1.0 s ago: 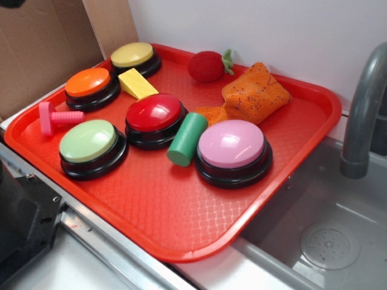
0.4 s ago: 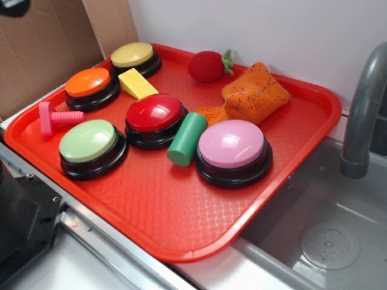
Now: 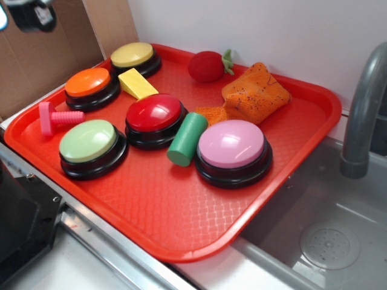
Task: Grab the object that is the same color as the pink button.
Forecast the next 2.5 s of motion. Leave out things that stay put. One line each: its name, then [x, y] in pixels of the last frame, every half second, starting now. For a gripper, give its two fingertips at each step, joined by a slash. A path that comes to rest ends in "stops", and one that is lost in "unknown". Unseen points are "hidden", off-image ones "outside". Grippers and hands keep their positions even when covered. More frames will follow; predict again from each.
robot's right gripper: [3, 26]/[42, 26] [14, 66]/[57, 64] [20, 96]/[62, 93] [36, 117]/[74, 112] [47, 121]/[67, 118] [51, 112]/[68, 111]

